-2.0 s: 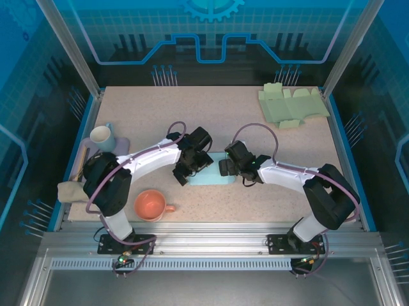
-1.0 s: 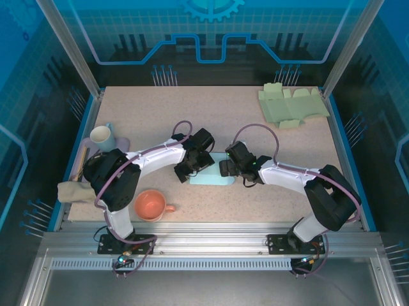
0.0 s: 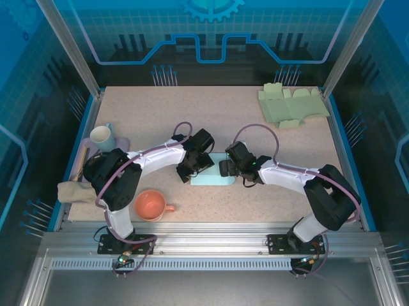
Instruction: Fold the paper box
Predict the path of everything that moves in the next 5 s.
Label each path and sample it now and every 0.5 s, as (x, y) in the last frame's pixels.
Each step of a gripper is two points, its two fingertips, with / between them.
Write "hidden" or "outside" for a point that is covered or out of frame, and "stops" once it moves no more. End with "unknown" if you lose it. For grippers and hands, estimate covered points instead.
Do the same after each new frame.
robot's right gripper: (225, 167)/(246, 164) (225, 167)/(246, 164) (224, 166)/(245, 163) (224, 166)/(245, 163) (224, 167)/(243, 165) (223, 175)/(237, 174) (219, 176)/(230, 175) stops

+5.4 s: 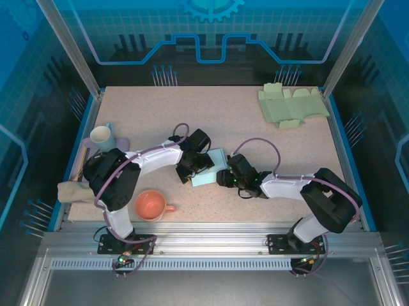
robot's left gripper: (189, 179)/(207, 169) (190, 178)/(208, 168) (190, 178)/(208, 168) (190, 178)/(208, 168) (191, 177)/(208, 167) (191, 174)/(208, 164) (188, 175)/(206, 166) (185, 156)/(206, 151) (186, 144)/(205, 142) (196, 150)/(214, 150) (206, 155)/(223, 155)
robot's right gripper: (220, 176)/(229, 176) (220, 175)/(229, 174) (221, 173)/(231, 172) (230, 176)/(231, 176) (224, 173)/(224, 173) (219, 171)/(219, 171) (224, 169)/(224, 169) (231, 165)/(231, 165) (226, 171)/(226, 171) stops

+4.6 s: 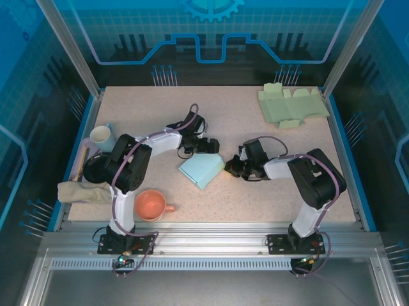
light blue paper box: (201, 168) (205, 168) (206, 174) (205, 175) (204, 175) (206, 175) (207, 175) (208, 175) (210, 175) stops
robot's left gripper: (198, 151)/(216, 151) (207, 155)/(224, 155) (201, 159)/(219, 156) (183, 170)/(203, 164) (184, 181)/(204, 177) (186, 185)/(206, 182) (193, 189)/(213, 186) (192, 189)/(214, 185) (184, 179)/(206, 173) (192, 191)/(212, 186) (197, 192)/(215, 185)
robot's right gripper: (225, 169)/(225, 169) (225, 169)/(225, 169) (228, 168)/(228, 168) (232, 173)/(232, 173) (223, 195)/(223, 195) (219, 196)/(219, 196) (218, 196)/(218, 196) (218, 196)/(218, 196) (232, 176)/(237, 177) (226, 153)/(239, 152) (213, 157)/(224, 155)

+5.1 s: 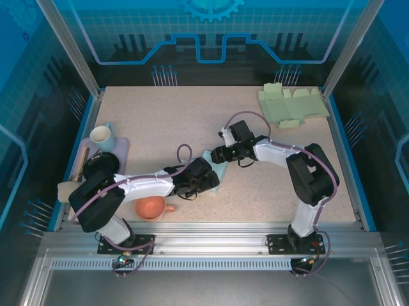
light blue paper box: (211, 171) (210, 163) (198, 147) (176, 124) (170, 124) (167, 126) stops
green cardboard box blank: (291, 106) (291, 106) (291, 106) (291, 106) (291, 106) (291, 106) (291, 106) (291, 106) (289, 105) (291, 98) (261, 135)
robot's left gripper: (196, 188)/(214, 181) (190, 173)/(204, 165) (183, 143)/(197, 137) (158, 120)/(172, 115) (148, 120)/(163, 112) (139, 113)/(157, 103) (164, 137)/(184, 129) (167, 136)/(187, 129) (170, 136)/(190, 130) (185, 135)/(207, 137) (224, 142)/(244, 158)
robot's right gripper: (213, 158)/(224, 155) (217, 157)/(225, 157) (211, 143)/(218, 143) (184, 124)/(191, 126) (174, 129)/(183, 129) (221, 108)/(233, 106) (254, 123)/(264, 116) (268, 119)/(275, 114) (270, 110)/(270, 110) (282, 100)/(282, 100) (268, 124)/(268, 124)

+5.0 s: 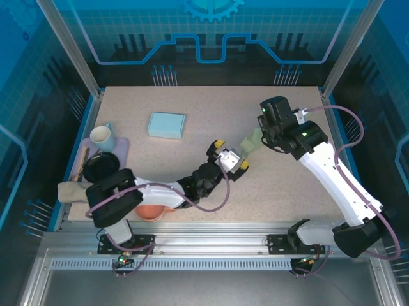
green cardboard box blank: (261, 135) (262, 137) (262, 138) (262, 139) (248, 135) (237, 139) (234, 151) (231, 164) stops
robot's left gripper: (224, 143)/(244, 159) (236, 133)/(259, 145) (237, 130)/(256, 138) (241, 140)/(241, 140) (214, 125)/(215, 126) (192, 139)/(193, 139) (193, 151)/(194, 151) (199, 150)/(199, 150) stops
robot's right gripper: (268, 124)/(268, 124) (269, 125)/(269, 125) (272, 131)/(272, 131) (273, 129)/(273, 130) (268, 107)/(277, 116) (255, 108)/(270, 108) (234, 128)/(241, 120) (246, 134)/(251, 123) (247, 143)/(250, 134) (247, 146)/(249, 138) (247, 142)/(248, 140)

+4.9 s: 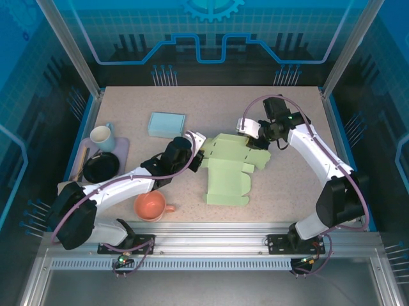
green cardboard box blank: (230, 165) (226, 165) (222, 166) (220, 167) (218, 166) (218, 167) (217, 168) (218, 171) (217, 171) (219, 169) (223, 169)
robot's left gripper: (200, 149)/(201, 149) (194, 144)/(200, 147) (179, 128)/(186, 127) (198, 132)/(204, 132) (198, 136)/(204, 136) (210, 139)/(216, 140) (191, 146)/(207, 148) (184, 153)/(203, 155) (195, 161)/(209, 162) (198, 158)/(211, 158) (174, 153)/(188, 152)
robot's right gripper: (247, 143)/(248, 139) (244, 141)/(244, 141) (238, 143)/(238, 143) (236, 144)/(236, 144) (236, 144)/(236, 144) (236, 144)/(236, 144) (235, 145)/(235, 145) (236, 147)/(236, 147) (237, 147)/(237, 147) (238, 144)/(238, 144) (236, 140)/(236, 140)

